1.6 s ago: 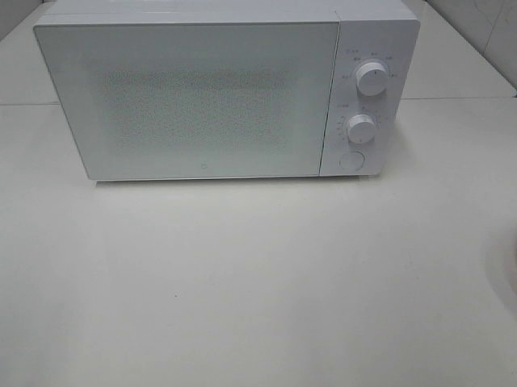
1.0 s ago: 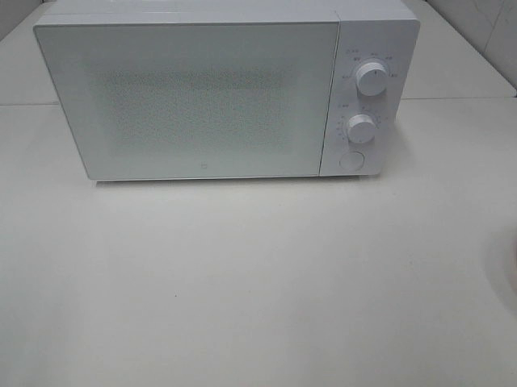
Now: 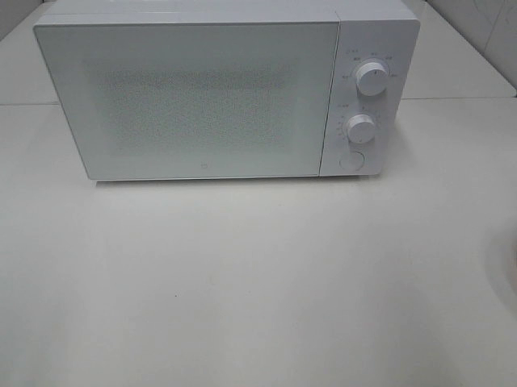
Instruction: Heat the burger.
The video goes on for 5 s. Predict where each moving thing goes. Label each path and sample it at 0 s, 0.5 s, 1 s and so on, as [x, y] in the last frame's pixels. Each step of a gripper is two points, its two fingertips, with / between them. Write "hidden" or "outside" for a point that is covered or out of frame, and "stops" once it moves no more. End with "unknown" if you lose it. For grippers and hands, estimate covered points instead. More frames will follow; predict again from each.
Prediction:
black robot gripper: outside outside outside [413, 144]/[420, 138] [388, 155]/[393, 149] [373, 162]/[375, 158] [353, 173]/[353, 169] [347, 175]/[347, 170] [349, 167]/[349, 162] [353, 163]/[353, 158] [351, 162]/[351, 158]

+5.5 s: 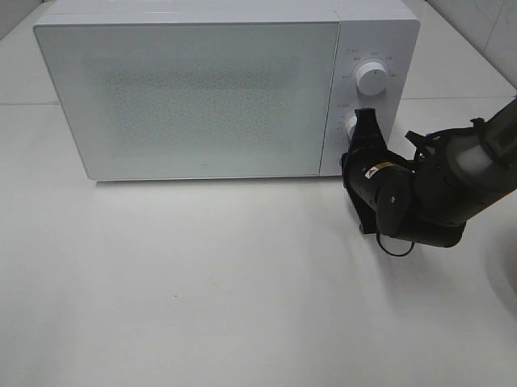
white microwave door: [196, 102] [196, 102] [196, 102] [183, 139] [129, 177] [118, 185] stops
black robot gripper: [348, 162]/[348, 157] [348, 162]/[348, 157] [347, 162]/[347, 157] [347, 160]/[347, 155] [347, 160]/[347, 155] [348, 160]/[348, 156] [348, 163]/[348, 158] [349, 166]/[349, 161] [354, 169]/[354, 164] [357, 190]/[359, 185] [347, 237]/[355, 234]

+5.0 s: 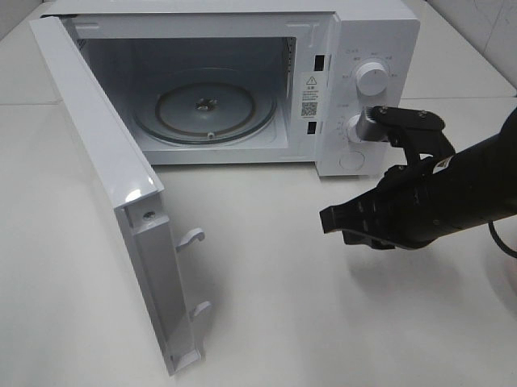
black robot gripper: [347, 237]/[355, 234] [396, 250]/[409, 245] [444, 262]/[463, 255] [492, 275]/[515, 266] [501, 280]/[515, 270] [509, 285]/[515, 273] [507, 286]/[515, 275] [504, 290]/[515, 278] [505, 293]/[515, 279] [515, 278]/[515, 269] [515, 276]/[515, 268]

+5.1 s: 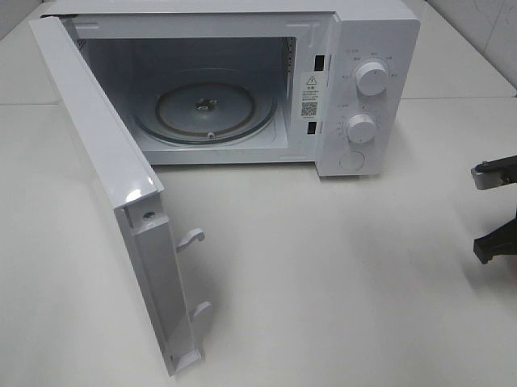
pink plate: hidden hidden hidden [497, 229] [455, 226] [409, 221] [349, 219] [300, 212] [273, 196] [254, 185] [248, 182]
burger: hidden hidden hidden hidden [441, 188] [387, 176] [319, 177] [269, 174] [245, 158] [229, 148] [225, 146]
black robot gripper: [515, 276]/[515, 268] [515, 273]/[515, 265] [515, 273]/[515, 263] [506, 269]/[507, 256] [477, 262]/[482, 246] [444, 257]/[449, 240] [396, 254]/[401, 239] [354, 249]/[358, 234] [324, 233]/[328, 218] [302, 216]/[306, 202] [291, 208]/[295, 195]

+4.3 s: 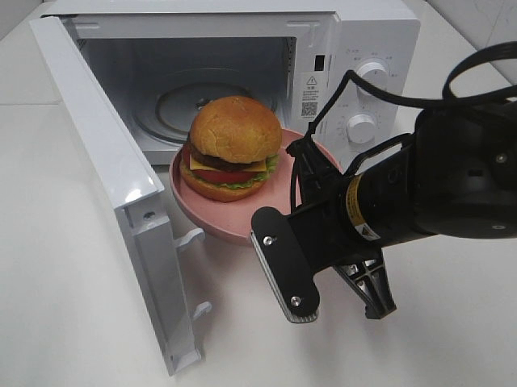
pink plate: [257, 186] [251, 183] [244, 180] [237, 162] [229, 148] [220, 138] [211, 126] [207, 116] [209, 107] [210, 99] [216, 94]
burger: [231, 148] [227, 147] [222, 145] [219, 126] [213, 115] [205, 106] [196, 94] [193, 84] [194, 77] [194, 70] [201, 65]
black robot gripper: [306, 219]/[310, 205] [296, 211]/[299, 198] [285, 204]/[288, 191] [274, 185]/[276, 172] [262, 172]/[264, 159] [252, 160]/[254, 148] [240, 146]/[242, 134] [234, 135]/[236, 123] [233, 126]/[235, 114] [232, 117]/[233, 106] [237, 111]/[238, 100]

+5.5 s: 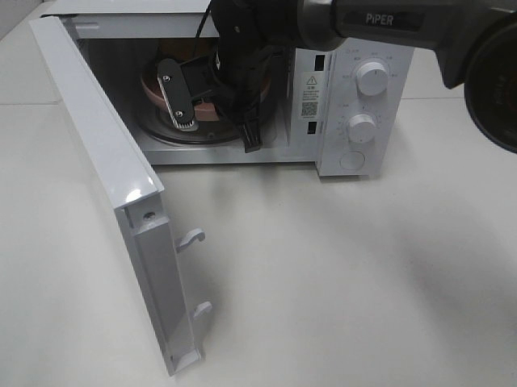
pink plate: [206, 87] [192, 92] [188, 95] [189, 99] [191, 100] [199, 100] stops
burger: [191, 59] [176, 65] [174, 69] [176, 72] [179, 73] [187, 73] stops
black robot gripper: [227, 105]/[228, 94] [217, 110]/[217, 98] [211, 113]/[212, 102] [211, 117]/[212, 106] [211, 118]/[212, 106] [218, 118]/[218, 107] [223, 119]/[224, 107] [217, 125]/[217, 98] [221, 135]/[219, 87] [225, 139]/[222, 87] [229, 143]/[225, 87]

